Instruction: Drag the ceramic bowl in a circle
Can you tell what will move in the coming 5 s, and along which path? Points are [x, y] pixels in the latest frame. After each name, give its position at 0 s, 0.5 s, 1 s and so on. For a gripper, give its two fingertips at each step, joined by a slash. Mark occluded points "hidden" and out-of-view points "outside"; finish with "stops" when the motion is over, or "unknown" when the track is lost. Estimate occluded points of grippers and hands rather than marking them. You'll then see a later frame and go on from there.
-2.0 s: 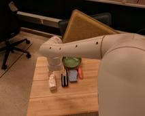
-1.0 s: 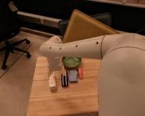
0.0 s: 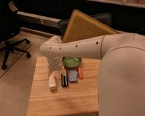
robot's right gripper: [51, 77]/[65, 75] [57, 68]/[70, 65] [63, 58]/[76, 53] [68, 57]/[80, 52] [74, 54]/[85, 49] [79, 55]/[90, 52] [80, 56]/[90, 54] [78, 60]/[88, 58] [79, 62]/[88, 60] [78, 63]/[87, 61] [78, 63]/[87, 61]

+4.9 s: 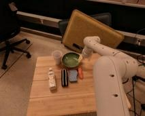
green ceramic bowl: [72, 60] [72, 60] [73, 62] [74, 64] [77, 63] [74, 62] [70, 60] [70, 61] [76, 61] [79, 59] [74, 59]
blue sponge: [73, 76] [73, 76] [74, 78] [75, 80] [75, 81] stops
orange carrot: [81, 73] [81, 73] [82, 74] [83, 74] [85, 74] hidden hidden hidden hidden hidden hidden
robot's right gripper: [78, 63]/[87, 61] [76, 64]/[85, 62] [77, 64]/[82, 62] [80, 63]/[81, 62] [86, 59]/[87, 59] [83, 59]/[83, 59] [77, 57]/[78, 57] [77, 58]/[78, 58] [83, 59]/[84, 59] [87, 55]/[88, 55] [80, 55]/[81, 54]

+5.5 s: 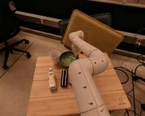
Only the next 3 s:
green ceramic bowl: [69, 59] [69, 64] [76, 63] [76, 61] [70, 61] [72, 61] [72, 62]
robot's right gripper: [76, 56]/[77, 56] [76, 61]/[77, 60] [85, 62]/[86, 61] [84, 57]/[85, 56] [75, 59]/[79, 57] [74, 60]/[84, 54] [74, 60]/[84, 54]

